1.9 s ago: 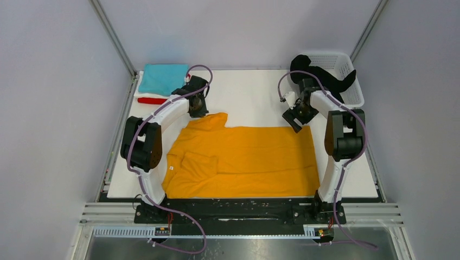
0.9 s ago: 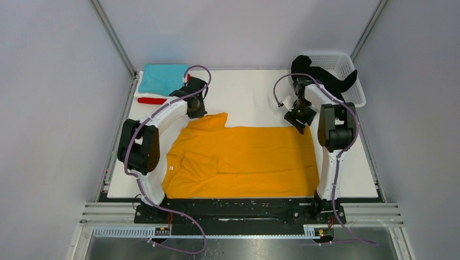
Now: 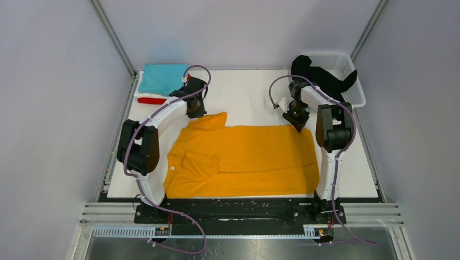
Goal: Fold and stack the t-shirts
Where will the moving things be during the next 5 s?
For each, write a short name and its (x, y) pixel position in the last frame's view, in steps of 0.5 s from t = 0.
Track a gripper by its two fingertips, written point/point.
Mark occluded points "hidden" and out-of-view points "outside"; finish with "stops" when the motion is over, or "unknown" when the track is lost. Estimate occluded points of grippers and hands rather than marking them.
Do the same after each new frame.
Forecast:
orange t-shirt: (242, 159) (242, 161) (242, 163) (242, 169) (242, 171) (242, 172) (242, 172) (242, 172) (243, 168) (244, 152) (248, 137)
robot's left gripper: (199, 116)/(200, 116) (198, 122)/(199, 121) (193, 137)/(194, 136) (186, 152)/(186, 152) (182, 168)/(183, 167) (183, 182)/(184, 182) (175, 190)/(186, 184) (186, 172)/(206, 164) (193, 164)/(210, 153) (210, 119)/(223, 107) (238, 89)/(244, 75)
robot's right gripper: (299, 132)/(301, 129) (300, 132)/(300, 131) (301, 135)/(302, 135) (306, 139)/(306, 138) (307, 149)/(308, 148) (308, 163)/(316, 149) (309, 170)/(320, 152) (303, 144)/(325, 135) (273, 145)/(293, 145) (272, 160)/(292, 161) (241, 169)/(259, 167)

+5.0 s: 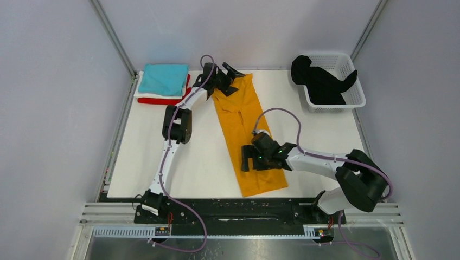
orange t-shirt: (248, 135) (242, 137) (242, 137) (242, 137) (242, 137) (242, 137) (242, 137) (242, 138) (242, 138) (241, 129) (241, 120)
robot's left gripper: (238, 89)/(244, 75) (248, 89)/(255, 75) (236, 82)/(251, 73) (207, 169)/(225, 166) (211, 196)/(225, 193) (216, 201)/(222, 200) (214, 195)/(222, 194) (221, 194)/(221, 194) (218, 197)/(219, 197) (222, 162)/(223, 162) (225, 128)/(225, 127)
robot's right gripper: (242, 169)/(260, 167) (229, 171)/(246, 167) (252, 177)/(269, 175) (252, 191)/(266, 189) (255, 193)/(264, 194) (260, 196)/(265, 196) (260, 197)/(263, 197) (262, 198)/(264, 198) (264, 202)/(264, 202) (258, 170)/(258, 170) (259, 136)/(259, 136)

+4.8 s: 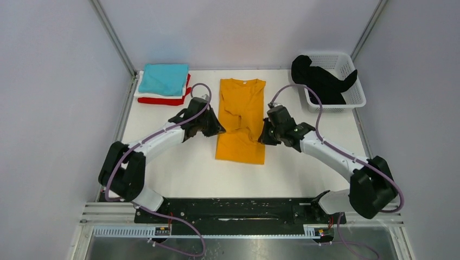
orange t-shirt: (241, 121) (241, 118) (241, 117) (241, 117) (241, 117) (241, 119) (240, 135) (241, 154) (241, 151) (240, 146) (238, 144)
robot's left gripper: (224, 131)/(225, 131) (224, 121)/(224, 121) (220, 119)/(225, 117) (208, 133)/(222, 126) (210, 154)/(220, 149) (220, 148)/(220, 148) (217, 168)/(217, 168) (214, 176)/(214, 176) (216, 153)/(217, 153) (216, 132)/(216, 131) (221, 121)/(222, 121)
robot's right gripper: (259, 140)/(259, 140) (259, 126)/(259, 126) (255, 121)/(259, 122) (258, 130)/(272, 133) (258, 154)/(269, 157) (260, 151)/(262, 151) (261, 173)/(261, 173) (263, 192)/(263, 192) (263, 171)/(263, 171) (264, 149)/(264, 149) (263, 137)/(263, 137)

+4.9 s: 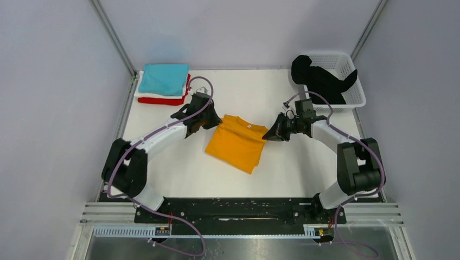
orange t-shirt: (238, 144) (238, 144) (239, 144) (239, 144) (242, 147) (244, 148) (247, 148) (244, 145) (225, 123) (196, 91) (179, 74)
robot's left gripper: (220, 121)/(221, 121) (218, 112)/(235, 105) (232, 125)/(248, 121) (231, 122)/(247, 117) (226, 130)/(242, 125) (215, 125)/(233, 120) (213, 148)/(231, 144) (233, 143)/(234, 143) (213, 111)/(214, 111) (185, 75)/(186, 75) (174, 59)/(175, 60)
robot's right gripper: (263, 138)/(263, 138) (262, 117)/(274, 126) (248, 130)/(260, 138) (248, 124)/(261, 133) (251, 126)/(264, 135) (277, 121)/(292, 130) (296, 138)/(312, 148) (297, 147)/(315, 155) (299, 147)/(317, 155) (301, 146)/(320, 154) (302, 146)/(321, 154)

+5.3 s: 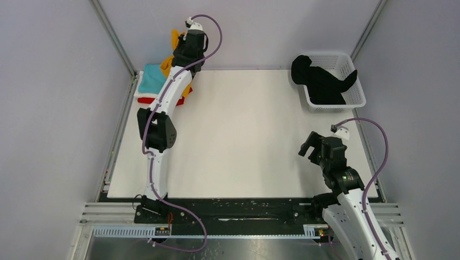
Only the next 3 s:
orange t-shirt: (178, 70) (172, 66) (163, 68) (161, 72) (161, 76) stops
robot's left gripper: (174, 53)/(175, 53) (164, 53)/(165, 53) (149, 57)/(149, 57) (138, 62)/(153, 63) (143, 72)/(161, 70) (153, 80)/(173, 70) (179, 135)/(199, 129)

